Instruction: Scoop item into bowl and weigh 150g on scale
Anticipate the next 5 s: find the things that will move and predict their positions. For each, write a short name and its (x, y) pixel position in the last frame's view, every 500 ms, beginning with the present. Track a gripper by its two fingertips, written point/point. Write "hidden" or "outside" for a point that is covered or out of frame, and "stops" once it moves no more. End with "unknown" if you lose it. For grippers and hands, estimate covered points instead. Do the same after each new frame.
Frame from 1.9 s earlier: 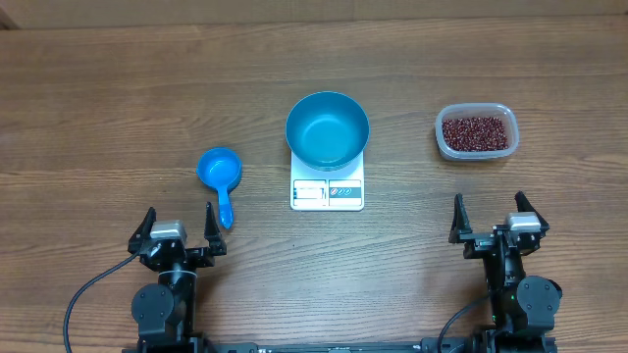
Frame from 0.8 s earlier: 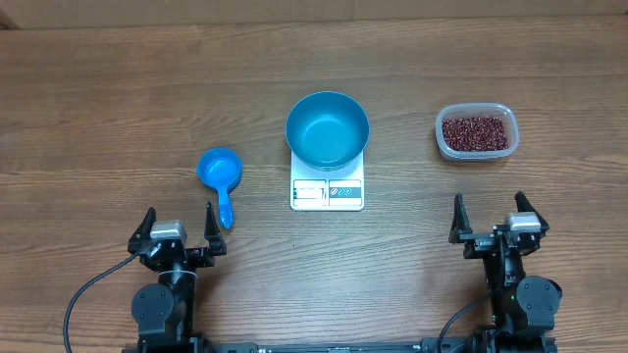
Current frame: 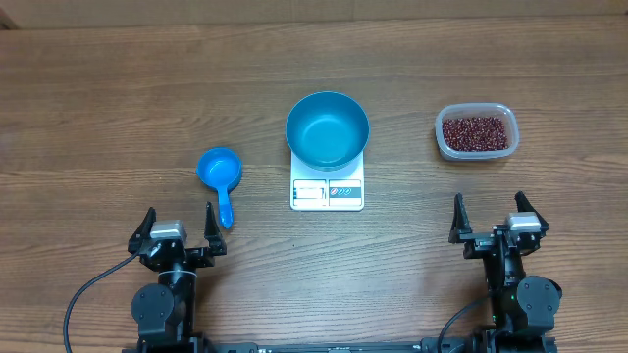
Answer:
robot's left gripper: (156, 209)/(209, 205) (156, 209)/(209, 205) (156, 209)/(209, 205) (156, 209)/(212, 209) (159, 189)/(213, 191) (164, 178)/(215, 181) (164, 184)/(214, 186) stops

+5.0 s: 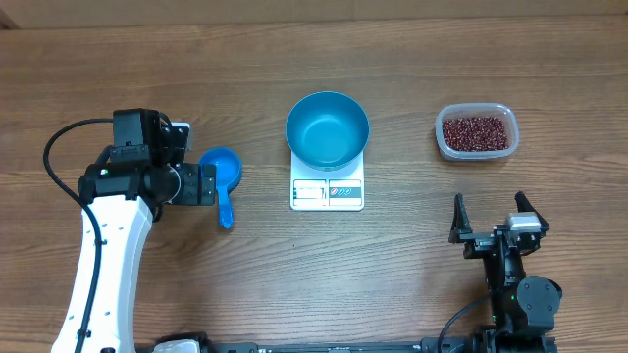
robot's left gripper: (161, 183)/(211, 184) (160, 183)/(210, 184) (153, 182)/(204, 184) (149, 182)/(201, 183) (158, 178)/(206, 179) (150, 157)/(198, 157) (158, 163)/(203, 167) (163, 156)/(207, 162) (167, 152)/(211, 159) (170, 148)/(213, 154) (173, 153)/(216, 159)

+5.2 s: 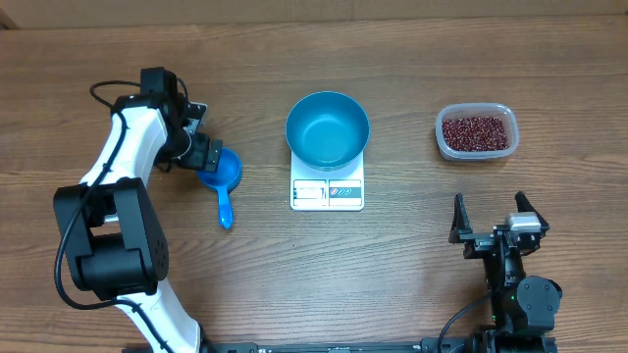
blue measuring scoop: (220, 178) (220, 178) (220, 178) (220, 178) (220, 178) (220, 178) (219, 177) (218, 176) (217, 171) (211, 147) (214, 120)
robot's left gripper: (175, 159)/(217, 165) (176, 161)/(218, 167) (175, 158)/(217, 165) (177, 162)/(219, 168) (178, 163)/(219, 169) (186, 164)/(210, 167) (195, 164)/(207, 166) (202, 165)/(202, 165) (202, 169)/(202, 169) (190, 133)/(190, 133) (185, 129)/(185, 129)

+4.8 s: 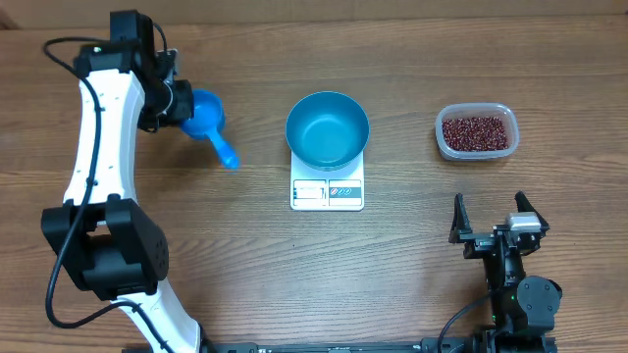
blue measuring scoop: (207, 122) (224, 119) (261, 106) (299, 94) (330, 84) (336, 80) (342, 76) (364, 87) (371, 94) stops
robot's left gripper: (183, 120)/(183, 120) (202, 130)/(202, 129) (234, 111)/(234, 110) (276, 99)/(276, 99) (298, 93)/(298, 93) (298, 92)/(299, 92) (319, 99)/(319, 98) (338, 108)/(338, 108) stops
robot's right gripper: (461, 196)/(517, 193) (466, 195)/(523, 194) (478, 186)/(536, 189) (466, 163)/(517, 160) (410, 124)/(431, 101) (411, 95)/(418, 108) (391, 86)/(399, 100) (391, 84)/(398, 96) (393, 86)/(397, 94) stops

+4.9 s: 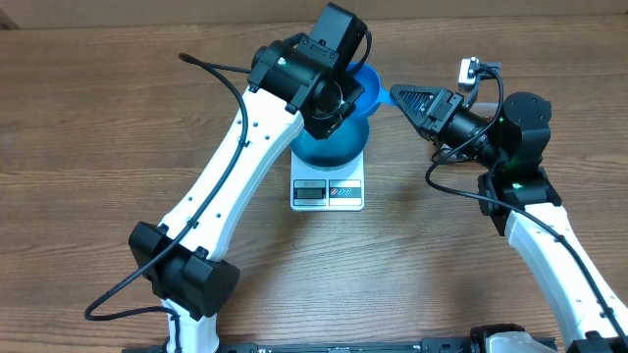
blue measuring scoop: (371, 92) (371, 91) (371, 91) (371, 91) (386, 94) (400, 96) (397, 106) (433, 96) (473, 106) (492, 106) (512, 116)
robot's left gripper: (341, 111)/(341, 111) (341, 110)/(341, 110) (330, 123)/(350, 99) (322, 128)/(361, 88) (308, 105)/(360, 78) (220, 90)/(282, 83) (220, 76)/(280, 88) (210, 65)/(262, 85) (228, 91)/(273, 109) (224, 109)/(270, 132) (223, 113)/(270, 137)
robot's right gripper: (394, 90)/(396, 93) (395, 91)/(395, 92) (395, 91)/(395, 91) (396, 92)/(396, 92) (402, 93)/(402, 93) (426, 97)/(426, 97) (423, 107)/(423, 107) (459, 91)/(459, 91) (494, 100)/(494, 100) (509, 101)/(509, 101) (520, 107)/(520, 107)

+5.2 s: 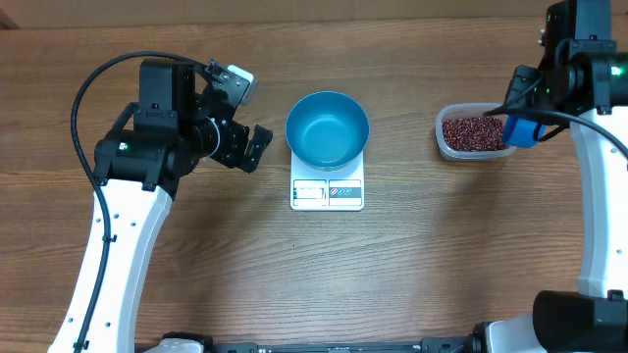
blue measuring scoop: (525, 124) (542, 107) (508, 107) (503, 118) (499, 124) (496, 126) (493, 128) (489, 128) (484, 128) stops
robot's right gripper: (530, 104)/(530, 104) (543, 84)/(543, 84) (498, 90)/(498, 90) (492, 104)/(492, 104) (489, 107)/(489, 107) (485, 111)/(485, 111) (480, 113)/(481, 113) (472, 115)/(472, 115) stops

